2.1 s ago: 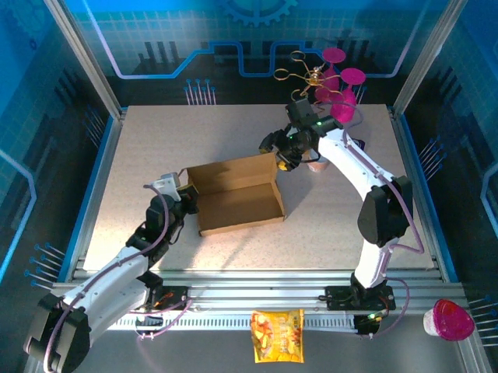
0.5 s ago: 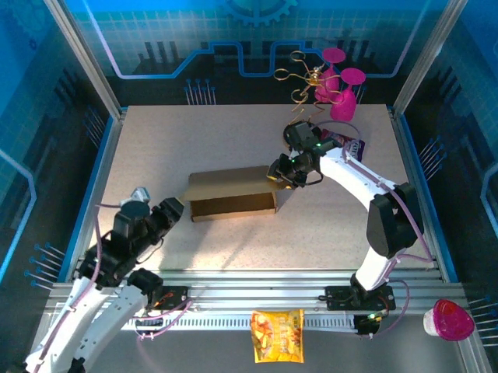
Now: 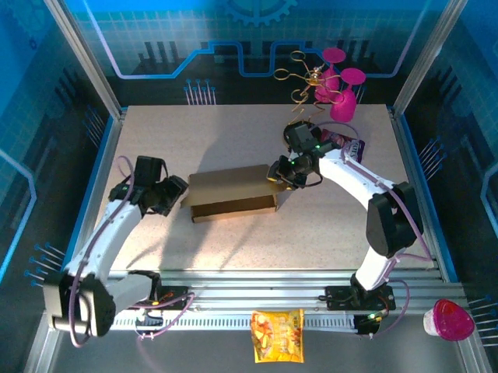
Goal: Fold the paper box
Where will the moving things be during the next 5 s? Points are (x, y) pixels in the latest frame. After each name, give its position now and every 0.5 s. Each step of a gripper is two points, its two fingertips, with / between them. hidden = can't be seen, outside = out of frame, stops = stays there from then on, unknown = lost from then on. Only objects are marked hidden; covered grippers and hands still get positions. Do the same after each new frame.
brown cardboard box: (233, 194) (231, 200) (231, 200) (231, 200) (233, 199) (237, 197) (243, 195) (247, 194) stops
robot's left gripper: (173, 203)/(184, 189) (188, 223)/(196, 214) (186, 214)/(192, 208) (187, 213)/(191, 210) (187, 212)/(191, 210) (192, 205)/(193, 205) (197, 201)/(197, 200) (202, 201)/(202, 201) (197, 194)/(206, 185) (188, 200)/(195, 181) (203, 216)/(205, 191)
robot's right gripper: (271, 179)/(280, 185) (275, 190)/(287, 195) (280, 185)/(294, 188) (280, 184)/(293, 187) (279, 181)/(291, 184) (276, 175)/(293, 181) (278, 184)/(294, 193) (276, 183)/(288, 195) (276, 180)/(282, 190) (277, 185)/(283, 197) (281, 187)/(285, 201)

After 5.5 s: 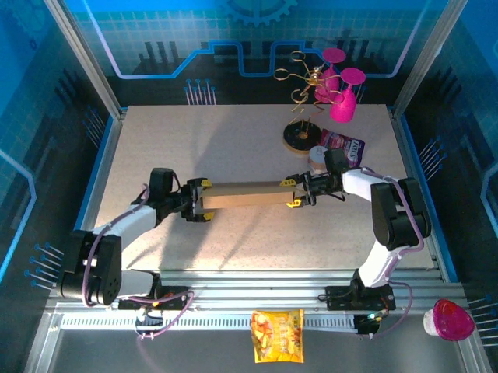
brown cardboard box: (249, 195) (250, 194) (249, 191) (249, 190) (242, 192) (230, 196) (224, 195) stops
robot's left gripper: (213, 211)/(211, 187) (217, 207)/(215, 188) (212, 205)/(210, 182) (218, 195)/(217, 180) (212, 201)/(210, 186) (196, 215)/(193, 201) (193, 213)/(190, 199) stops
robot's right gripper: (281, 187)/(284, 201) (281, 186)/(284, 199) (283, 184)/(285, 197) (283, 183)/(285, 196) (285, 174)/(291, 199) (303, 161)/(313, 168) (278, 171)/(290, 164) (276, 176)/(284, 170) (276, 172)/(279, 169) (275, 171)/(276, 171) (271, 172)/(271, 172)

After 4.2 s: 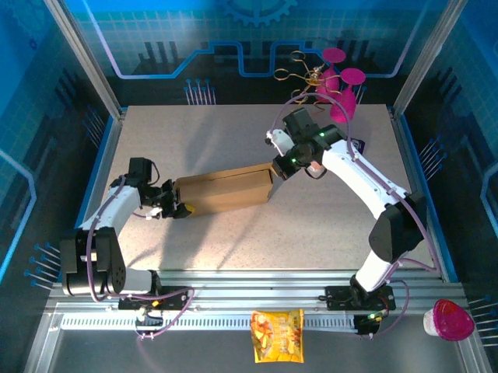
robot's left gripper: (193, 209)/(191, 196) (193, 209)/(191, 196) (193, 209)/(191, 196) (189, 211)/(186, 190) (156, 187)/(159, 170) (160, 181)/(170, 179) (166, 183)/(175, 182) (173, 176)/(173, 176) (174, 179)/(175, 179) (176, 183)/(176, 183) (179, 188)/(179, 188)
robot's right gripper: (276, 170)/(277, 170) (273, 173)/(273, 172) (270, 173)/(270, 173) (270, 174)/(271, 174) (269, 170)/(269, 170) (267, 169)/(267, 169) stops

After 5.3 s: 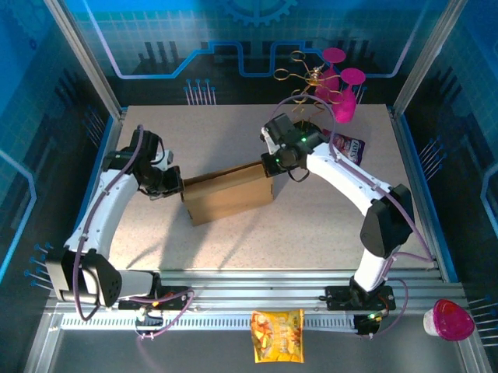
brown cardboard box: (227, 194) (230, 195) (230, 195) (230, 195) (231, 195) (230, 194) (229, 194) (228, 194) (228, 193) (231, 193) (241, 199)
robot's left gripper: (181, 190)/(182, 190) (184, 197)/(185, 197) (185, 197)/(185, 197) (185, 197)/(185, 197) (185, 197)/(185, 197) (183, 198)/(186, 197) (179, 198)/(192, 187) (182, 204)/(185, 188) (184, 203)/(186, 195) (185, 201)/(186, 196) (200, 214)/(202, 210)
robot's right gripper: (269, 168)/(269, 168) (272, 170)/(272, 170) (267, 178)/(281, 175) (266, 166)/(281, 184) (265, 158)/(271, 183) (268, 165)/(272, 182) (268, 167)/(271, 181) (267, 166)/(270, 180) (267, 168)/(270, 180) (269, 170)/(272, 180) (285, 183)/(289, 189)

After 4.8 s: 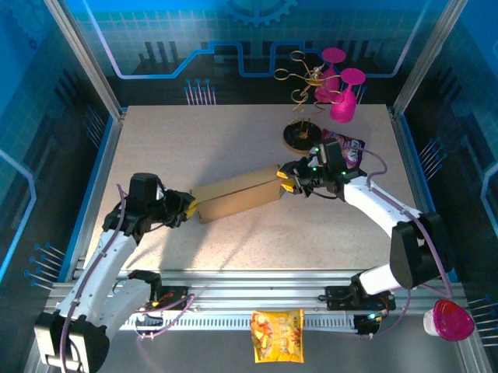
brown cardboard box: (237, 194) (248, 206) (250, 208) (250, 208) (241, 202) (233, 190) stops
robot's left gripper: (195, 207)/(196, 202) (204, 239)/(206, 235) (203, 240)/(209, 230) (206, 233)/(211, 221) (202, 228)/(206, 216) (190, 208)/(194, 196) (179, 205)/(185, 189) (138, 216)/(153, 191) (149, 200)/(175, 192) (159, 185)/(184, 182) (158, 175)/(184, 172)
robot's right gripper: (278, 175)/(282, 183) (298, 217)/(305, 223) (297, 214)/(307, 225) (290, 211)/(296, 226) (284, 202)/(287, 211) (273, 192)/(275, 201) (294, 168)/(300, 191) (352, 188)/(377, 204) (336, 195)/(364, 197) (325, 181)/(351, 179) (324, 171)/(351, 169)

